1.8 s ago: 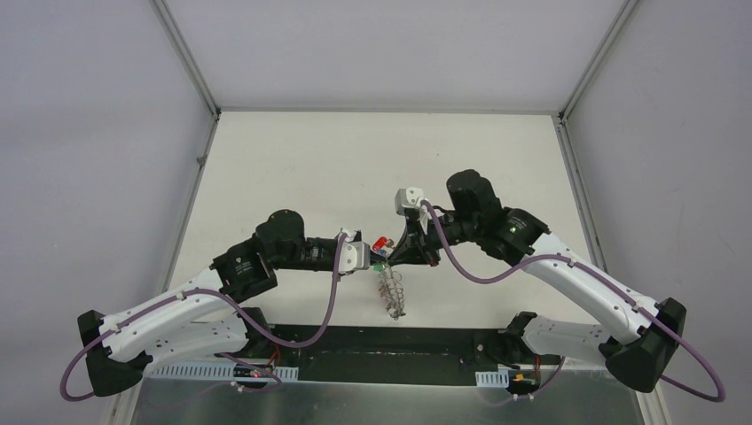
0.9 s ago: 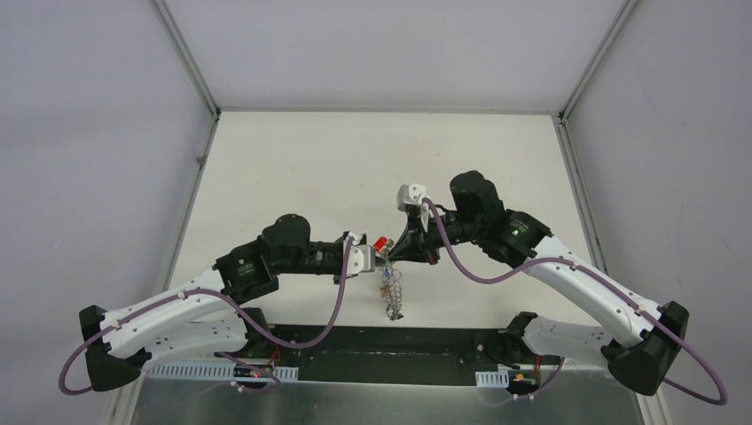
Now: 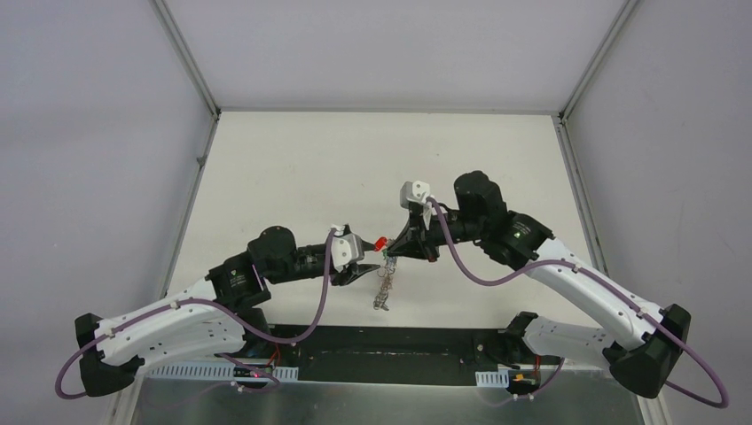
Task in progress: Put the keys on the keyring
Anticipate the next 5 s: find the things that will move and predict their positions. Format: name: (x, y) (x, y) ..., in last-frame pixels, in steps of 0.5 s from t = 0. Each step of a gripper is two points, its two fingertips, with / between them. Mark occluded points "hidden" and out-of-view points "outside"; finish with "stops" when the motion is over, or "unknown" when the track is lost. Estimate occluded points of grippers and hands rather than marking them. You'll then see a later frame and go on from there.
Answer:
large metal keyring with small rings and keys: (387, 279) (388, 282) (392, 283) (387, 282) (381, 280) (372, 278) (364, 278) (362, 276) (367, 277) stops
robot's left gripper: (376, 247)/(379, 262) (383, 253)/(386, 264) (388, 253)/(389, 261) (388, 257)/(388, 258) (383, 261)/(383, 261) (373, 255)/(373, 255) (363, 257)/(363, 257) (363, 255)/(363, 255) (363, 253)/(363, 253) (353, 242)/(357, 261) (360, 250)/(362, 258)
robot's right gripper: (387, 252)/(387, 252) (388, 255)/(388, 255) (388, 256)/(388, 256) (388, 256)/(388, 256) (388, 261)/(388, 244) (386, 255)/(386, 242) (372, 247)/(372, 239) (365, 254)/(365, 248) (363, 255)/(363, 255) (367, 258)/(367, 258) (369, 260)/(369, 260)

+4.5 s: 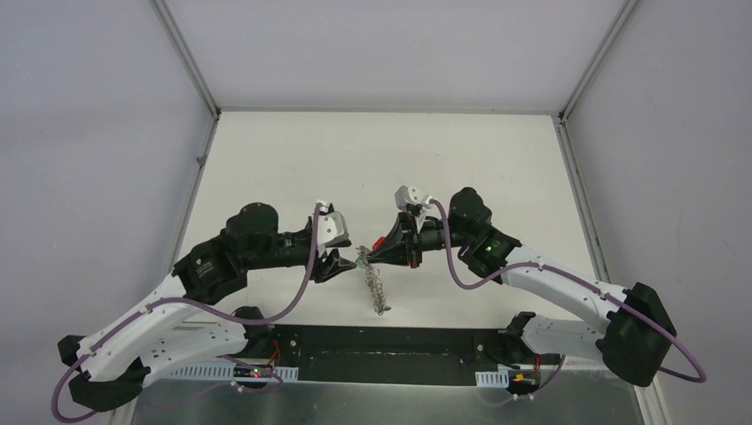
large metal keyring with small rings and keys: (372, 281) (368, 282) (369, 282) (371, 282) (373, 283) (372, 283) (371, 280) (362, 275) (361, 271) stops
robot's left gripper: (352, 244)/(357, 262) (362, 250)/(364, 257) (370, 254)/(371, 258) (369, 257)/(370, 262) (370, 259)/(371, 262) (371, 257)/(372, 262) (371, 259)/(371, 259) (362, 252)/(362, 252) (356, 246)/(356, 246) stops
robot's right gripper: (367, 259)/(367, 259) (369, 260)/(369, 260) (370, 261)/(370, 261) (370, 261)/(370, 261) (370, 261)/(370, 261) (370, 261)/(370, 261) (371, 263)/(370, 258) (375, 267)/(372, 242) (367, 252)/(367, 237) (359, 243)/(359, 238) (355, 246)/(355, 244)

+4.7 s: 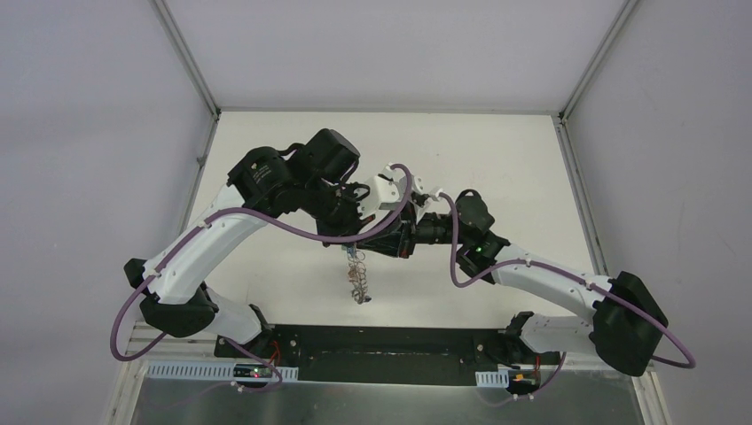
large metal keyring with small rings and keys: (357, 268) (358, 271) (359, 275) (360, 277) (362, 281) (364, 283) (362, 284) (360, 283) (358, 280) (355, 275) (350, 272)
robot's left gripper: (354, 244)/(354, 244) (355, 248)/(355, 248) (351, 235)/(355, 253) (342, 243)/(347, 262) (355, 253)/(356, 257) (361, 254)/(362, 259) (357, 257)/(358, 261) (362, 261)/(362, 261) (357, 259)/(357, 259) (349, 250)/(349, 250) (346, 246)/(346, 246)
robot's right gripper: (356, 244)/(356, 241) (354, 247)/(354, 247) (354, 251)/(354, 251) (356, 254)/(356, 254) (360, 259)/(360, 259) (361, 262)/(361, 262) (361, 262)/(361, 262) (361, 262)/(361, 262) (366, 268)/(362, 245) (363, 261)/(362, 240) (351, 255)/(350, 244)

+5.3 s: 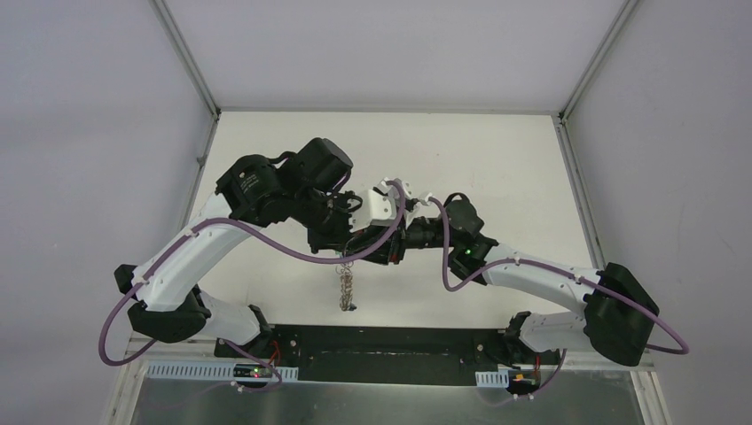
large metal keyring with small rings and keys: (347, 275) (348, 274) (348, 280) (354, 284) (357, 285) stops
robot's left gripper: (345, 248)/(345, 248) (345, 248)/(345, 248) (343, 239)/(344, 256) (335, 245)/(340, 265) (354, 257)/(355, 262) (353, 258)/(355, 264) (348, 263)/(348, 267) (349, 267)/(349, 267) (352, 272)/(352, 276) (345, 260)/(348, 273) (353, 260)/(354, 266)
robot's right gripper: (345, 253)/(345, 248) (343, 251)/(343, 251) (344, 255)/(344, 255) (352, 261)/(352, 261) stops

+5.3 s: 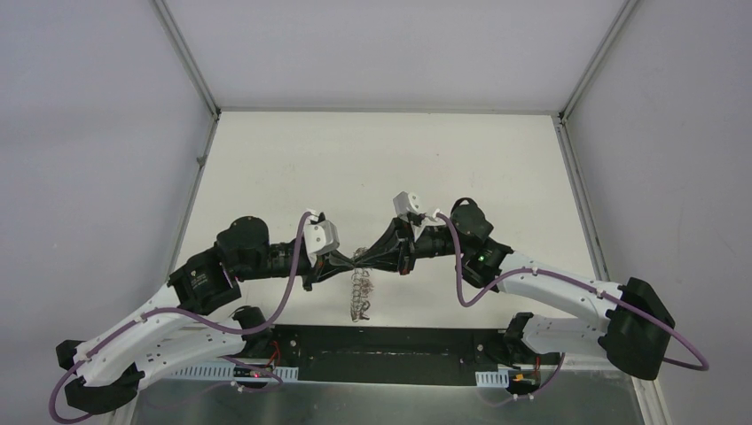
large metal keyring with small rings and keys: (361, 285) (349, 280) (352, 272) (353, 267) (353, 268) (349, 272) (349, 273) (352, 274) (348, 277) (351, 276) (356, 278)
robot's left gripper: (355, 264)/(355, 264) (349, 259)/(349, 259) (346, 248)/(346, 248) (349, 239)/(349, 239) (348, 244)/(348, 244) (346, 247)/(346, 247) (344, 250)/(344, 250) (345, 250)/(345, 250) (346, 251)/(346, 251) (346, 245)/(347, 254) (335, 244)/(339, 264)
robot's right gripper: (354, 263)/(354, 263) (361, 266)/(360, 237) (360, 262)/(361, 237) (353, 252)/(353, 244) (348, 245)/(348, 245) (347, 246)/(347, 244) (346, 250)/(346, 247) (345, 250)/(345, 247) (345, 252)/(345, 249) (346, 253)/(346, 253) (351, 254)/(351, 254)

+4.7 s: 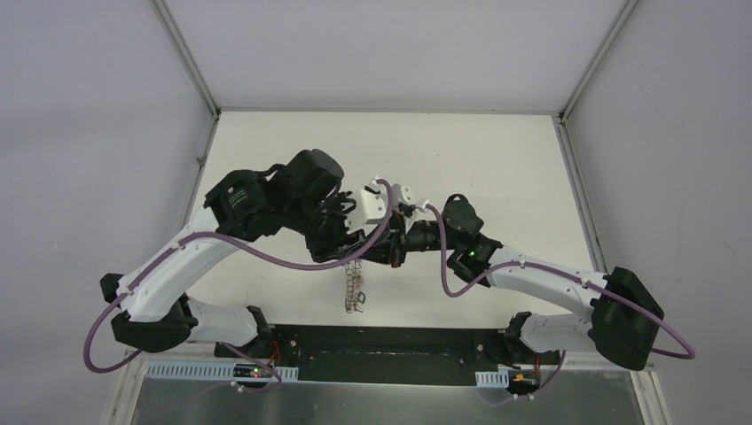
robot's left gripper: (343, 239)/(346, 255) (336, 251)/(340, 269) (351, 254)/(353, 262) (355, 257)/(356, 263) (351, 258)/(353, 264) (355, 260)/(355, 260) (355, 261)/(355, 261) (347, 251)/(347, 251) stops
robot's right gripper: (347, 253)/(347, 253) (353, 257)/(353, 257) (354, 261)/(354, 261) (355, 261)/(355, 261) (355, 261)/(355, 261) (355, 260)/(355, 260) (357, 261)/(356, 252) (364, 260)/(364, 241) (356, 255)/(356, 246) (349, 255)/(348, 247) (345, 253)/(345, 253)

